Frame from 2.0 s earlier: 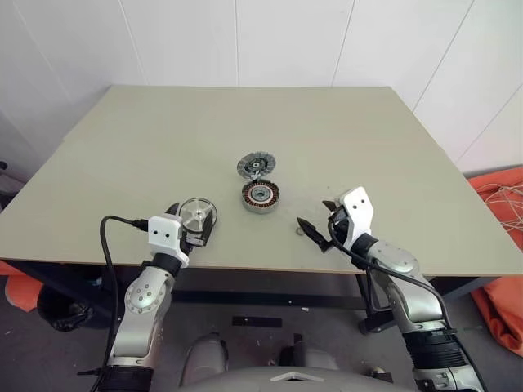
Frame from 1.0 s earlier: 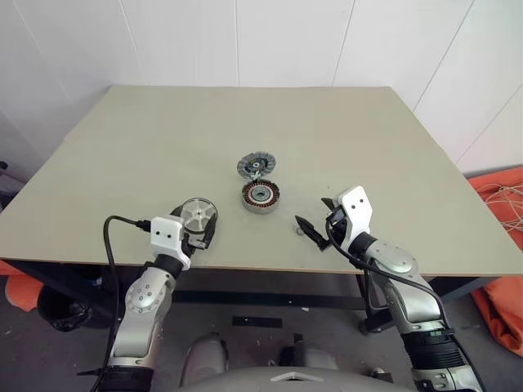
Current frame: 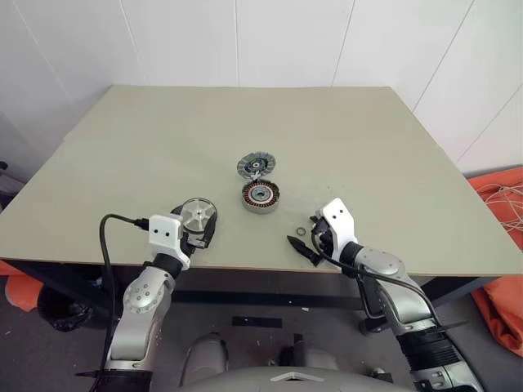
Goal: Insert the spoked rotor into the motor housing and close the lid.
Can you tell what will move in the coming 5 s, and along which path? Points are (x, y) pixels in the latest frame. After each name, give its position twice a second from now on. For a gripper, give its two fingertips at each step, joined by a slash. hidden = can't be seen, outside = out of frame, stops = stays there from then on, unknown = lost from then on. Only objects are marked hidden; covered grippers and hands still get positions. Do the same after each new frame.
small metal ring: (301, 231) (301, 231) hidden hidden hidden hidden hidden hidden (261, 194) stops
right gripper: (287, 236)/(310, 217) (290, 231)/(305, 219) (290, 223)/(296, 217) (269, 203)/(275, 197) (257, 195)/(262, 190) (253, 191)/(260, 186) (253, 188)/(259, 182) (253, 183)/(259, 177) (253, 180)/(258, 174) (253, 183)/(258, 177) (257, 192)/(262, 187)

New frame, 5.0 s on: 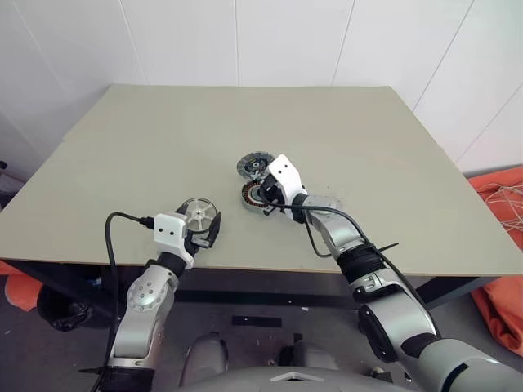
spoked metal rotor: (198, 216) (198, 216) (198, 216) (198, 216) (198, 216) (199, 214) (200, 212) (200, 212) (202, 213) (210, 210) (221, 202)
left gripper: (187, 203)/(220, 212) (182, 204)/(215, 211) (176, 205)/(210, 210) (174, 212)/(196, 213) (182, 219)/(189, 216) (190, 216)/(195, 215) (197, 214)/(202, 213) (197, 214)/(201, 213) (195, 216)/(198, 214) (200, 215)/(204, 213) (210, 207)/(214, 205)
right gripper: (257, 192)/(262, 187) (266, 193)/(270, 190) (275, 195)/(279, 192) (283, 195)/(286, 192) (284, 190)/(288, 188) (281, 192)/(284, 190) (278, 194)/(281, 191) stops

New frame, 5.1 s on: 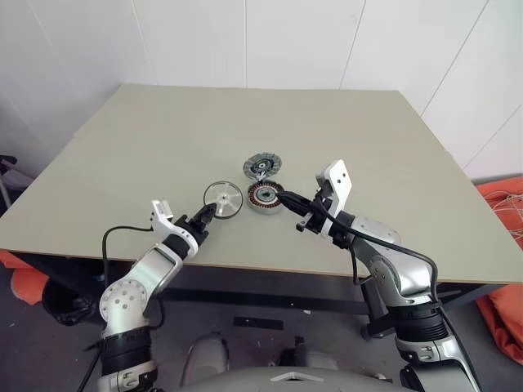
spoked metal rotor: (223, 200) (239, 192) (255, 189) (270, 187) stops
left gripper: (212, 205)/(217, 203) (229, 196)/(233, 195) (245, 193)/(249, 192) (261, 190)/(265, 189) (260, 192)/(264, 191) (259, 187)/(265, 187) (260, 177)/(267, 175) (254, 170)/(261, 170) (244, 181)/(250, 181) (243, 183)/(247, 185) (253, 190)/(255, 193)

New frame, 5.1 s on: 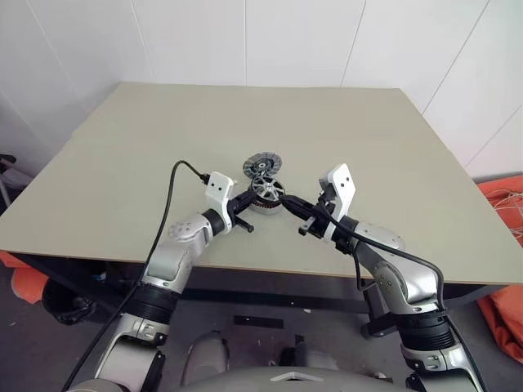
left gripper: (254, 191)/(257, 194) (243, 190)/(246, 192) (218, 187)/(221, 188) (207, 188)/(210, 189) (210, 188)/(214, 189) (212, 187)/(215, 188) (214, 187)/(217, 188) (215, 188)/(218, 189) (216, 189)/(220, 190) stops
right gripper: (278, 198)/(280, 195) (278, 198)/(281, 195) (273, 195)/(276, 193) (261, 190)/(265, 187) (259, 188)/(264, 183) (257, 200)/(265, 183) (265, 216)/(271, 186) (277, 221)/(280, 184) (281, 222)/(285, 181) (279, 220)/(282, 183) (274, 211)/(275, 190)

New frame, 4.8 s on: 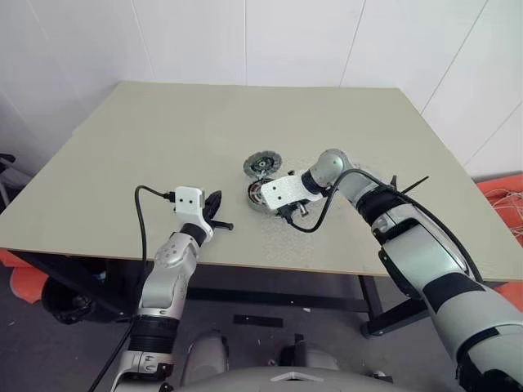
spoked metal rotor: (266, 193) (266, 193) (266, 193) (266, 193) (262, 194) (272, 198) (273, 196) (276, 194) (285, 196) (275, 194) (275, 195)
round motor housing: (266, 196) (266, 196) (266, 196) (266, 196) (262, 197) (271, 200) (273, 199) (275, 197) (284, 199) (275, 198) (275, 198)
round gray motor lid: (263, 164) (263, 164) (263, 164) (263, 164) (261, 172) (272, 174) (277, 178) (288, 180) hidden hidden hidden
left gripper: (218, 190)/(221, 191) (221, 189)/(225, 190) (223, 189)/(226, 190) (224, 189)/(227, 190) (225, 189)/(228, 190) (224, 189)/(227, 190) (226, 189)/(229, 189) (226, 189)/(230, 189) (229, 191)/(232, 192) stops
right gripper: (275, 215)/(276, 187) (272, 204)/(273, 195) (271, 202)/(272, 196) (270, 201)/(271, 196) (270, 201)/(270, 196) (275, 211)/(275, 207) (270, 208)/(270, 204) (264, 201)/(265, 198) (270, 200)/(270, 197) (259, 195)/(260, 192) (259, 194)/(260, 191)

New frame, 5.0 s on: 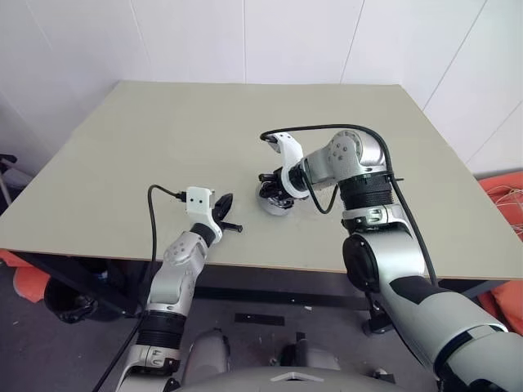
round gray motor lid: hidden (283, 180) (283, 178) (283, 178) (279, 180) (271, 194) stops
right gripper: (259, 194)/(260, 191) (234, 180)/(234, 176) (251, 162)/(252, 159) (281, 153)/(284, 150) (279, 173)/(282, 171) (266, 183)/(268, 180) (265, 191)/(266, 189) (261, 192)/(265, 184) (263, 189)/(273, 168) (260, 197)/(268, 168) (259, 205)/(264, 176)

